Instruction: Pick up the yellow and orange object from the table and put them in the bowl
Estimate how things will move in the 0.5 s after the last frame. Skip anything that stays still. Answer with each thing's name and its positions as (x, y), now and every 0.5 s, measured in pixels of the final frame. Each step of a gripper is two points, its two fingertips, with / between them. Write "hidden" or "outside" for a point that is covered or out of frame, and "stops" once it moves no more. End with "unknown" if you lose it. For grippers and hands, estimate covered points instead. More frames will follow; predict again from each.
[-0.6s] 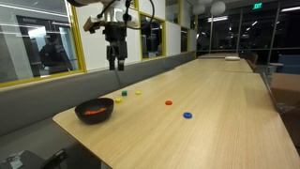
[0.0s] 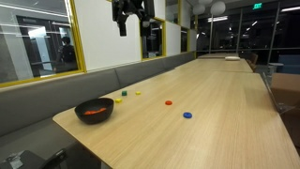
gripper: (144, 36)/(125, 36) (139, 17)/(114, 19)

